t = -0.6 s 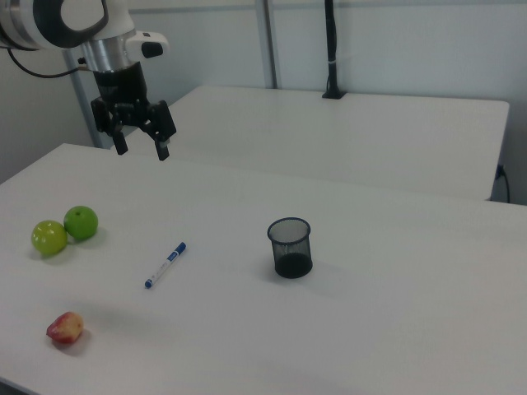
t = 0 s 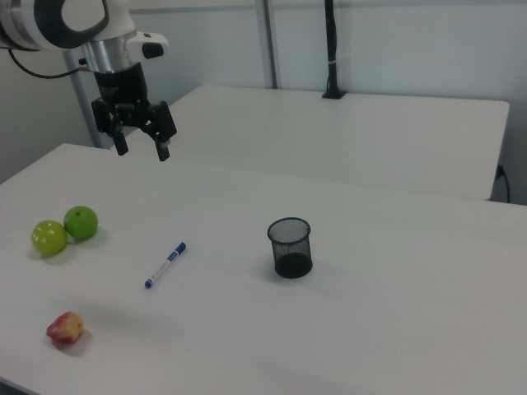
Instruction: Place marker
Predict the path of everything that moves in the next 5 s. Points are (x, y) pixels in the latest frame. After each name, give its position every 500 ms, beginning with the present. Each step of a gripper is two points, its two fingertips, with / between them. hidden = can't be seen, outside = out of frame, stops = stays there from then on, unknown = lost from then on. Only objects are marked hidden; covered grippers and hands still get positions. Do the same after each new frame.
blue and white marker: (166, 265) (166, 265) (166, 265) (166, 265) (166, 265) (166, 265) (164, 256) (163, 247) (162, 237) (160, 214) (157, 190)
gripper: (165, 158)/(128, 154) (163, 169)/(129, 162) (177, 197)/(146, 190) (191, 235)/(161, 228) (193, 247)/(163, 242) (195, 256)/(166, 250) (187, 259)/(175, 257) (182, 258)/(177, 257) (178, 237)/(173, 236) (175, 190)/(170, 189) (175, 182)/(170, 181)

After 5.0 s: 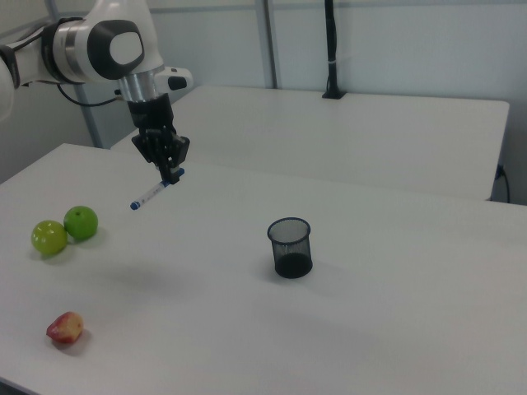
blue and white marker: (157, 189) (199, 183) (241, 177) (272, 185) (290, 200) (293, 214) (295, 229) (295, 236) stops
gripper: (175, 182)/(170, 181) (215, 184)/(209, 182) (259, 164)/(253, 163) (290, 169)/(285, 167) (310, 180)/(305, 178) (314, 196)/(308, 194) (309, 208)/(302, 205) (317, 211)/(288, 199) (309, 197)/(279, 186) (260, 173)/(229, 166) (191, 168)/(159, 164)

